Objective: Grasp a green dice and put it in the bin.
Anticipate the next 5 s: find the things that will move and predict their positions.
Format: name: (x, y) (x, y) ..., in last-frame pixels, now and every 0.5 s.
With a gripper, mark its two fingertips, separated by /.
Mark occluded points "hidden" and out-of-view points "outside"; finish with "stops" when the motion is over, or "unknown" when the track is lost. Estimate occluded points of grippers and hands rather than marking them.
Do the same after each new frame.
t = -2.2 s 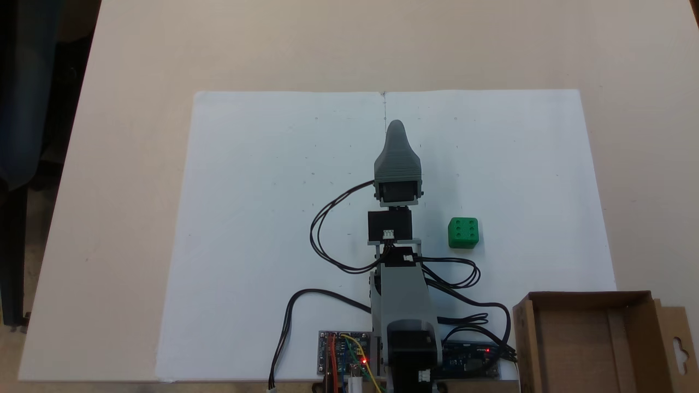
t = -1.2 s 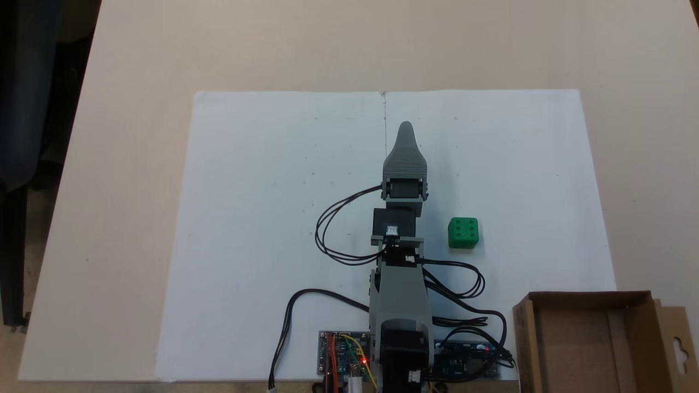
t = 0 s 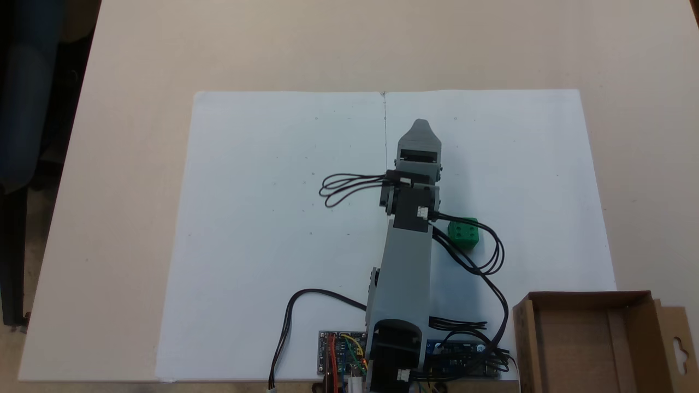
grey robot gripper: (422, 120)/(419, 131) (444, 158)/(440, 169) (460, 195)/(454, 204) (462, 222)/(456, 229) (466, 238)/(460, 244) (472, 231)/(460, 245) (471, 216)/(454, 243) (476, 211)/(455, 241) (482, 210)/(458, 240) (479, 214)/(457, 241) (477, 218)/(456, 242)

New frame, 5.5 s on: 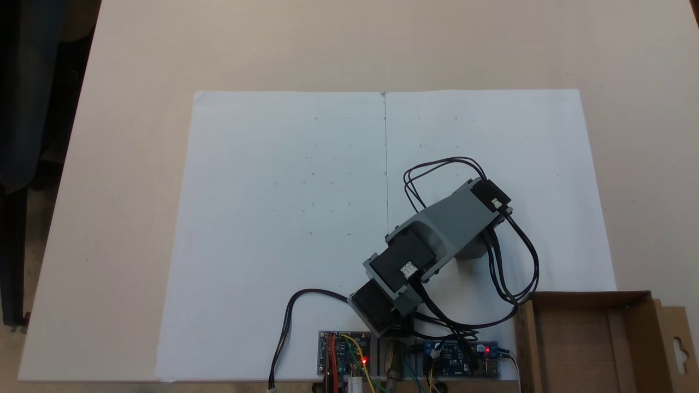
grey robot gripper: (475, 222)/(455, 242) (501, 207)/(480, 227) (562, 190)/(538, 207) (630, 245)/(601, 252) (644, 308)/(613, 307) (655, 315)/(624, 314) (681, 254)/(658, 261) (594, 115)/(580, 131) (492, 56)/(486, 73) (427, 91)/(425, 103) (411, 117)/(410, 127)

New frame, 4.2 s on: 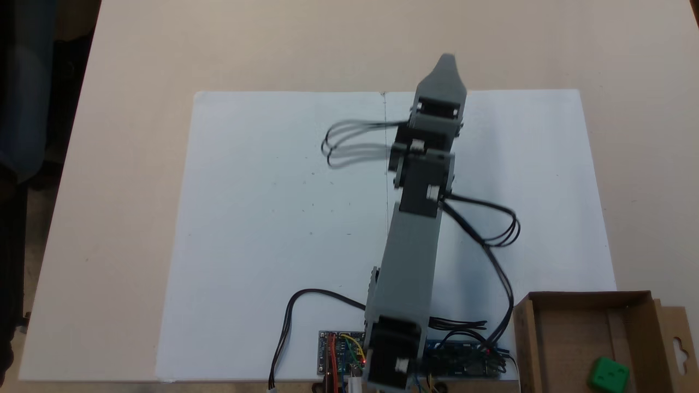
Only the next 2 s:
grey robot gripper: (448, 55)/(444, 69) (414, 116)/(413, 127) (410, 118)/(409, 128) (405, 120)/(405, 129) (402, 121)/(402, 130)

